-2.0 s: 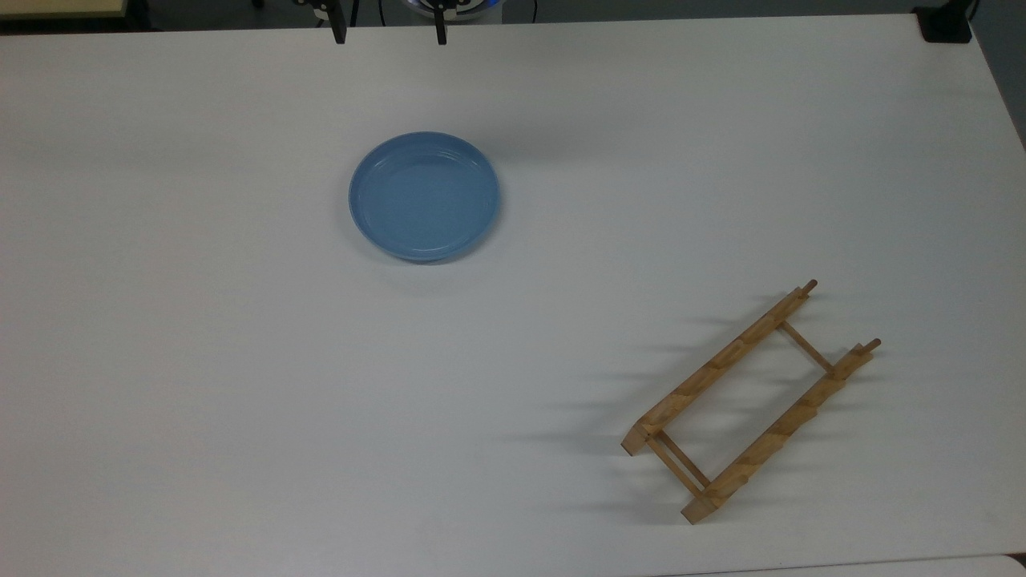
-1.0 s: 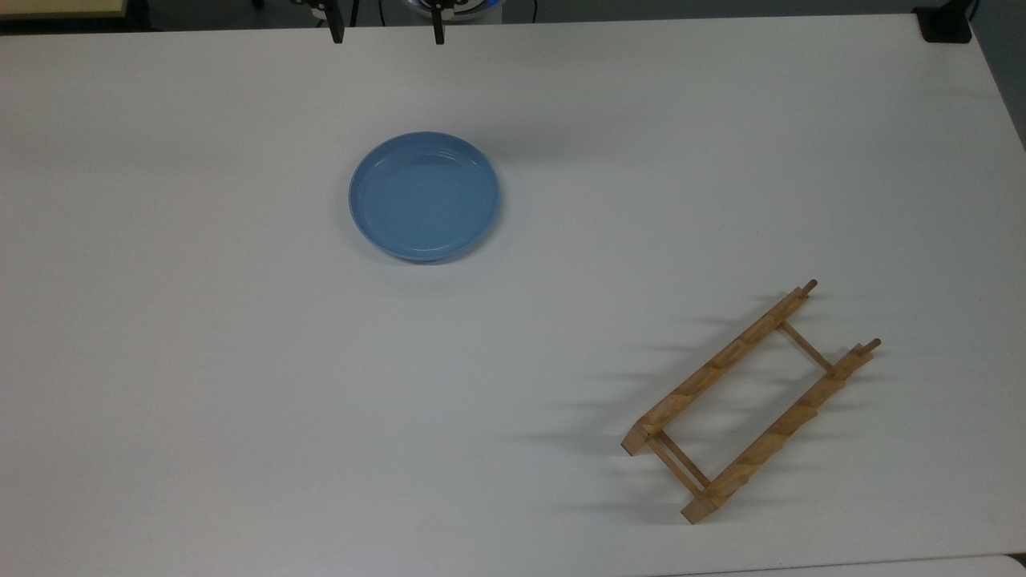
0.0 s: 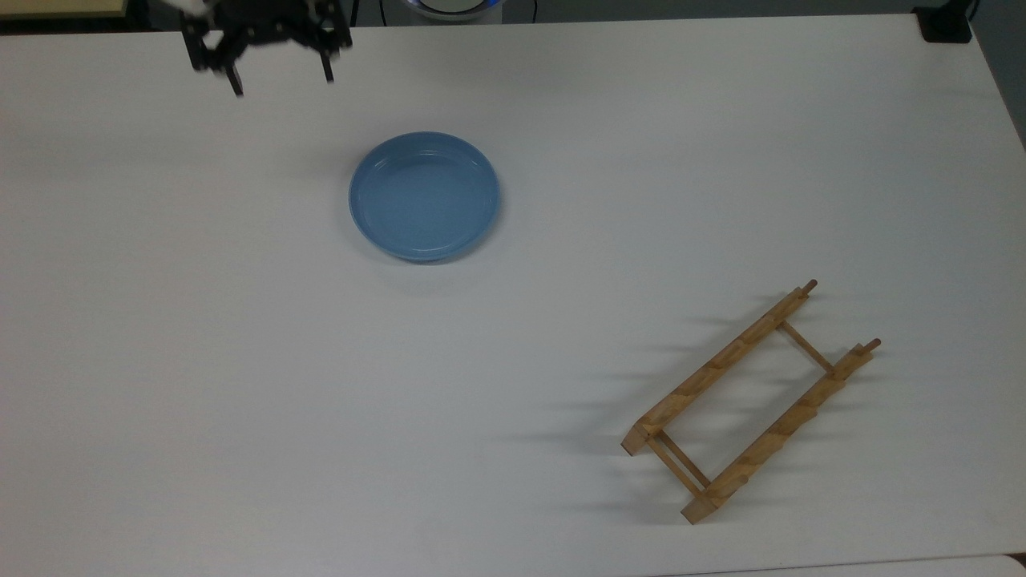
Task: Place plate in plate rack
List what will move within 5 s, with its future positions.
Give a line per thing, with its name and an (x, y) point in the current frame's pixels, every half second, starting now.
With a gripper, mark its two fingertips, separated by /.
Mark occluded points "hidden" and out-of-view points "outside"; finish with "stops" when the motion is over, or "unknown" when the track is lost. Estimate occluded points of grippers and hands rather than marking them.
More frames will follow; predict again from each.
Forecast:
blue plate: (425, 197) (425, 197) (425, 197) (425, 197) (429, 200) (436, 235) (462, 249) (557, 235) (656, 252) (758, 282) (806, 317)
gripper: (246, 94)/(327, 82) (279, 174)/(350, 169) (315, 214)/(375, 213) (337, 228)/(391, 228) (352, 233)/(374, 233) (357, 237)/(362, 238) (370, 234)/(374, 234) (452, 199)/(457, 199) (551, 192)/(557, 193) (648, 216)/(653, 218) (703, 255)/(708, 256)

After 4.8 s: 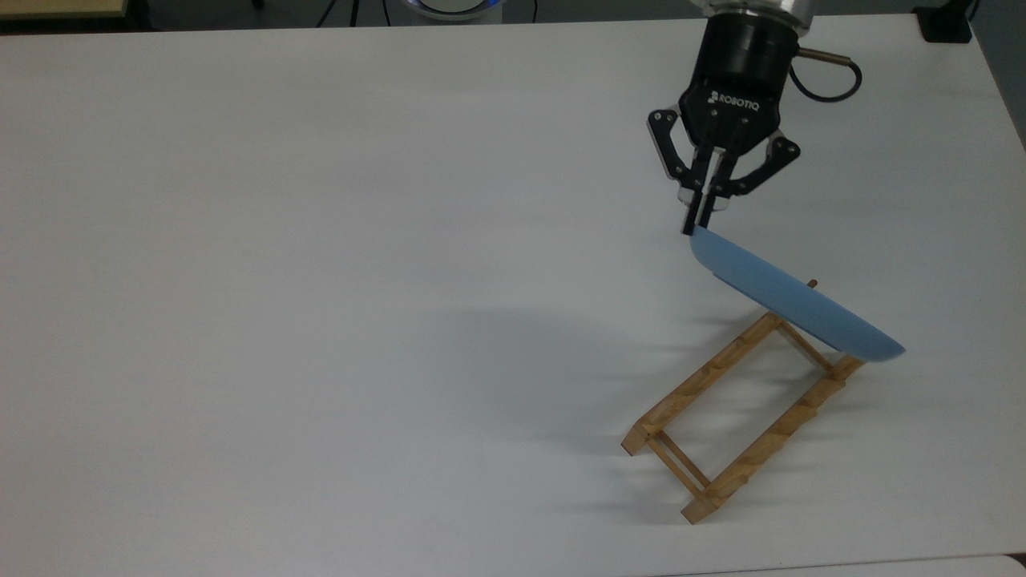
blue plate: (795, 297) (818, 339) (830, 341) (828, 348) (827, 350) (828, 352) (833, 353) (840, 352) (847, 347) stops
wooden plate rack: (749, 402) (749, 402) (749, 402) (749, 402) (758, 410) (766, 417) (769, 418) (773, 414) (777, 409) stops
gripper: (688, 231)/(694, 232) (715, 277)/(720, 279) (732, 282)/(737, 283) (732, 287)/(737, 289) (728, 296)/(732, 298) (736, 297)/(740, 298) (738, 298)/(743, 300) (746, 295)/(751, 296) (752, 291)/(757, 293) stops

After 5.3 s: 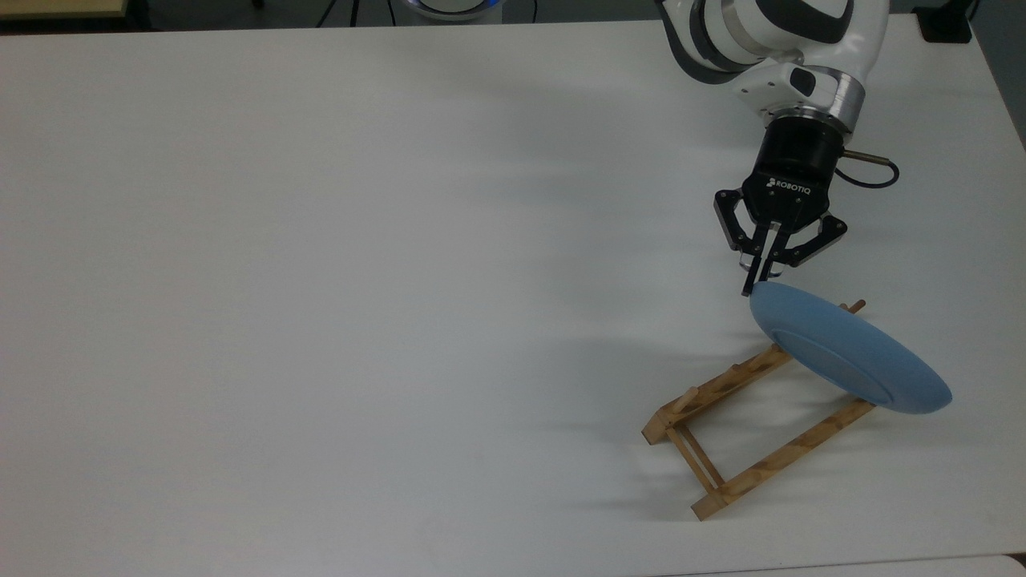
blue plate: (851, 348) (842, 348) (831, 341) (825, 334) (834, 329) (845, 325) (845, 326) (843, 326) (829, 323) (814, 310) (811, 294)
wooden plate rack: (778, 409) (774, 409) (766, 403) (758, 398) (760, 391) (765, 384) (764, 383) (760, 386) (753, 388) stops
gripper: (752, 294)/(757, 295) (746, 294)/(750, 296) (731, 294)/(736, 296) (726, 288)/(731, 290) (737, 283)/(742, 285) (758, 275)/(762, 276) (756, 276)/(760, 277) (752, 276)/(757, 277) (744, 268)/(749, 269) (727, 252)/(731, 254) (739, 235)/(743, 237)

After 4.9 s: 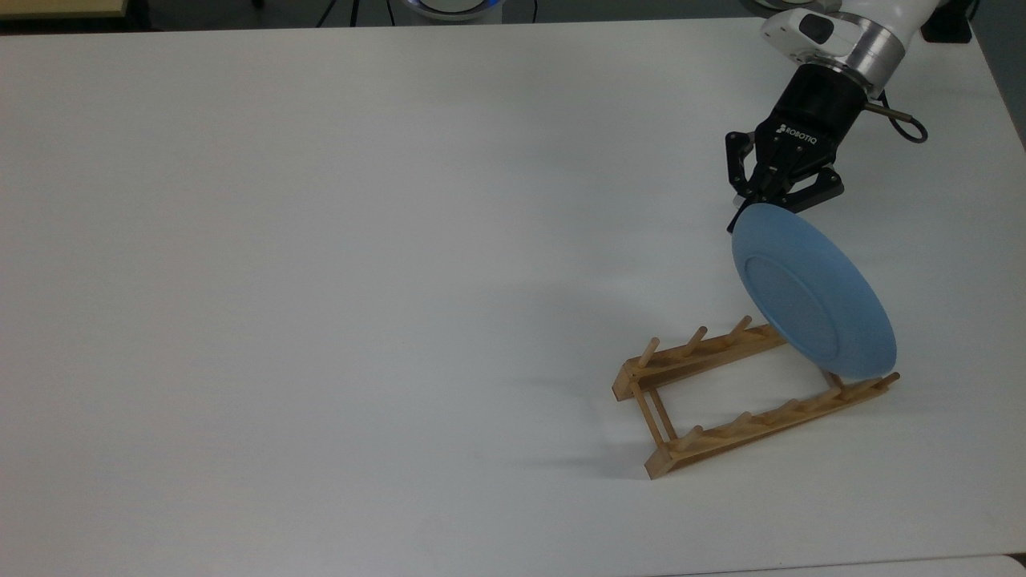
blue plate: (814, 292) (800, 303) (788, 322) (782, 336) stops
gripper: (736, 236)/(740, 238) (730, 246)/(734, 248) (727, 263)/(731, 265) (717, 270)/(729, 278) (703, 243)/(758, 280) (711, 173)/(771, 217) (655, 80)/(728, 127) (516, 18)/(597, 57) (366, 5)/(456, 19) outside/(433, 8) (342, 0)/(433, 10)

